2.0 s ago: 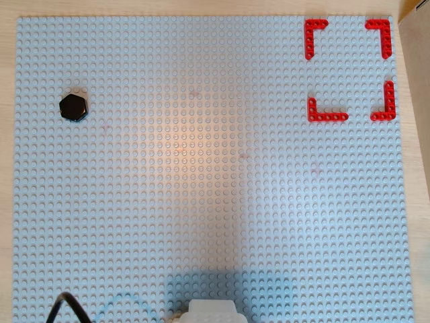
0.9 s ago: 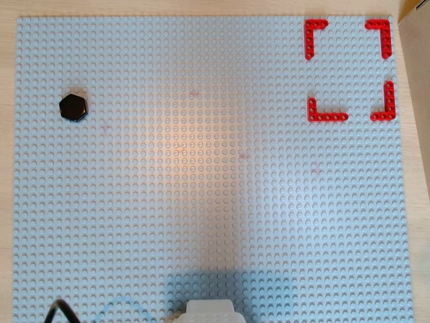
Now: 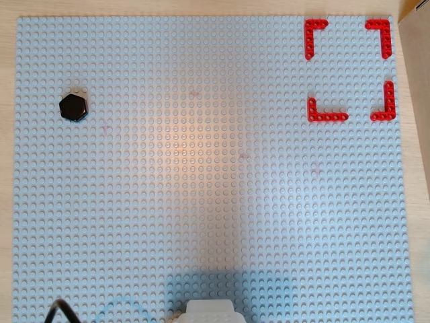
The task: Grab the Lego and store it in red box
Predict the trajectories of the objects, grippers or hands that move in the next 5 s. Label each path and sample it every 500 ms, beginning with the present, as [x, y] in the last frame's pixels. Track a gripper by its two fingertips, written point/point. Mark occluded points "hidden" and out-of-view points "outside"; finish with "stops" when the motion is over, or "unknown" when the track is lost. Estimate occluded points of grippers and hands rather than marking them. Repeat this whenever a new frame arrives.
white robot gripper: outside outside [182, 292]/[210, 290] [143, 174]/[177, 166] [109, 124]/[143, 110] [88, 116]/[122, 101] [67, 109]/[100, 92] [60, 109]/[93, 90] [56, 110]/[89, 90] [52, 111]/[85, 90] [54, 115]/[87, 96]

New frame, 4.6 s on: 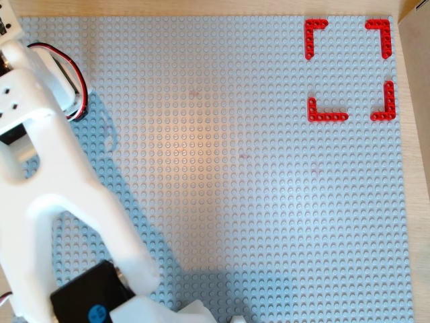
black hexagonal Lego piece: [73, 107] [73, 107] [73, 107] [72, 106] [69, 106] hidden [62, 119] hidden [58, 121] [58, 118] [56, 118]
white robot gripper: [52, 111]/[85, 90] [54, 116]/[88, 97] [56, 122]/[91, 104] [59, 116]/[98, 91] [57, 115]/[85, 96] [87, 69]/[119, 54] [52, 105]/[92, 81] [59, 129]/[99, 107] [40, 131]/[77, 104] [42, 129]/[77, 102] [42, 126]/[66, 109]

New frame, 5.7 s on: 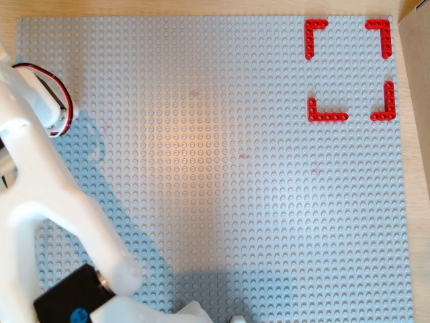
black hexagonal Lego piece: hidden [54, 119] hidden hidden hidden hidden [346, 65] hidden hidden [346, 65] [346, 65]
white robot gripper: [44, 134]/[77, 112] [42, 127]/[65, 110] [31, 107]/[55, 90] [158, 53]/[187, 48] [295, 54]/[323, 61] [327, 59]/[355, 69] [343, 65]/[381, 81] [343, 91]/[389, 106] [264, 184]/[289, 187] [212, 298]/[224, 301] [215, 245]/[230, 249]

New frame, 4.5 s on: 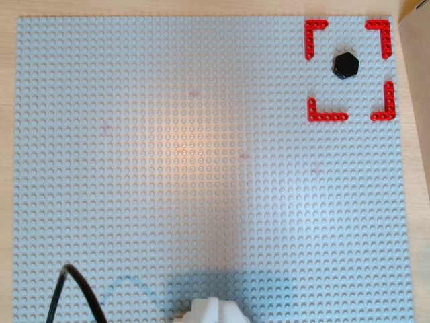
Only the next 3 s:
white robot gripper: [212, 298]/[224, 301] [215, 245]/[230, 249] [213, 264]/[228, 269] [212, 276]/[227, 281] outside outside outside

